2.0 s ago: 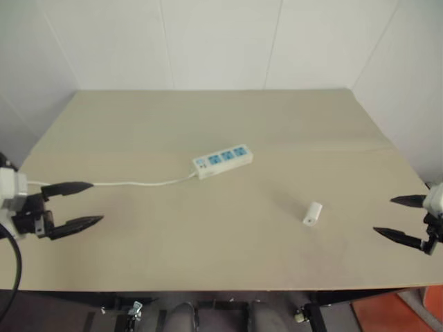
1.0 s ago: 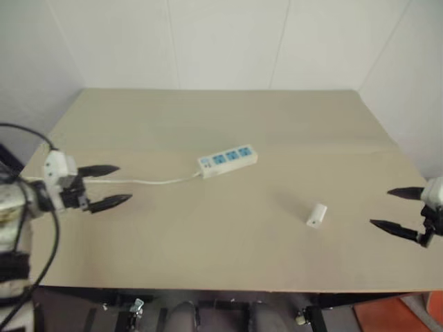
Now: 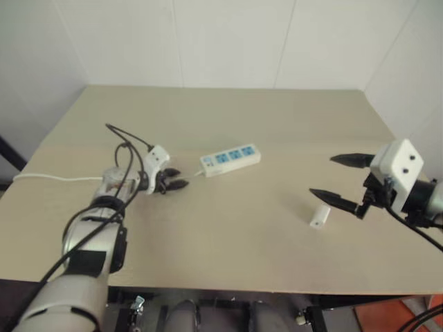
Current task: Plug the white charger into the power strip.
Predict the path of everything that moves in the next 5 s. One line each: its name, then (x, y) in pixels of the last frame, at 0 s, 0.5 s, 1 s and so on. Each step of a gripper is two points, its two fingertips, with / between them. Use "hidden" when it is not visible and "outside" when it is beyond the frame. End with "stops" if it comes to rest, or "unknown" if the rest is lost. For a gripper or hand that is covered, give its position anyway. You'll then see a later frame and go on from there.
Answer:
white power strip with blue sockets: (230, 160) (229, 160) (216, 181) (211, 188) (211, 189) (210, 189) (210, 189) (210, 188) (211, 188) (217, 211) (226, 224)
left gripper: (181, 172)/(190, 183) (187, 181)/(190, 185) (170, 205)/(172, 209) (168, 207)/(171, 215) (174, 196)/(180, 211) (181, 185)/(189, 206) (184, 186)/(192, 208) (186, 185)/(194, 205) (184, 187)/(193, 205) (187, 201)/(191, 224) (197, 210)/(197, 235)
right gripper: (330, 159)/(309, 190) (324, 161)/(304, 191) (318, 170)/(300, 198) (317, 171)/(298, 198) (319, 171)/(299, 199) (321, 172)/(301, 200) (321, 172)/(301, 199) (322, 172)/(302, 199) (322, 172)/(302, 199) (332, 178)/(329, 212) (312, 206)/(341, 227)

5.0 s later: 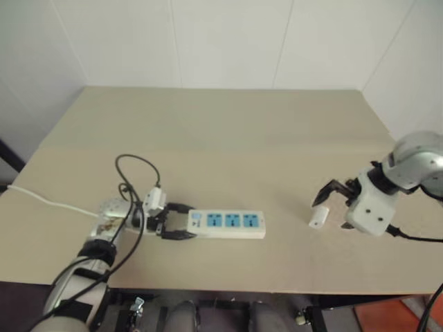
white charger: (318, 216) (318, 216) (318, 216) (318, 216) (312, 200) (305, 180) (285, 165) (246, 173) (233, 189) (223, 199) (214, 208)
right gripper: (312, 206)/(341, 227) (305, 211)/(336, 225) (300, 214)/(330, 228) (300, 220)/(328, 232) (296, 202)/(316, 215) (291, 179)/(302, 192) (277, 157)/(279, 172) (242, 157)/(239, 168) (228, 174)/(225, 186) (218, 184)/(215, 196) (208, 194)/(206, 207)

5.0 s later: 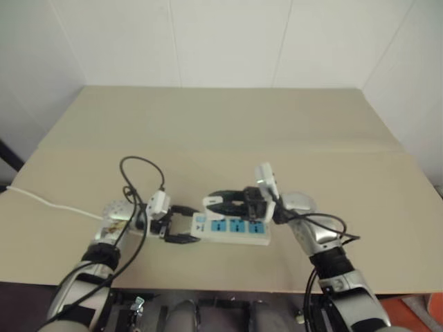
white charger: (214, 208) (215, 209) (216, 209) (217, 211) (218, 213) (221, 217) stops
left gripper: (201, 212)/(201, 239) (201, 212)/(201, 239) (201, 212)/(201, 239) (201, 212)/(201, 239) (201, 213)/(201, 240) (202, 214)/(203, 242) (200, 215)/(201, 242) (199, 215)/(200, 243) (199, 215)/(200, 243) (202, 214)/(199, 244) (158, 207)/(154, 240)
right gripper: (208, 194)/(206, 207) (209, 196)/(206, 207) (212, 196)/(208, 208) (212, 198)/(209, 210) (213, 200)/(210, 211) (217, 205)/(214, 218) (214, 207)/(211, 220) (213, 207)/(210, 220) (214, 206)/(210, 227) (215, 205)/(210, 234) (267, 187)/(263, 219)

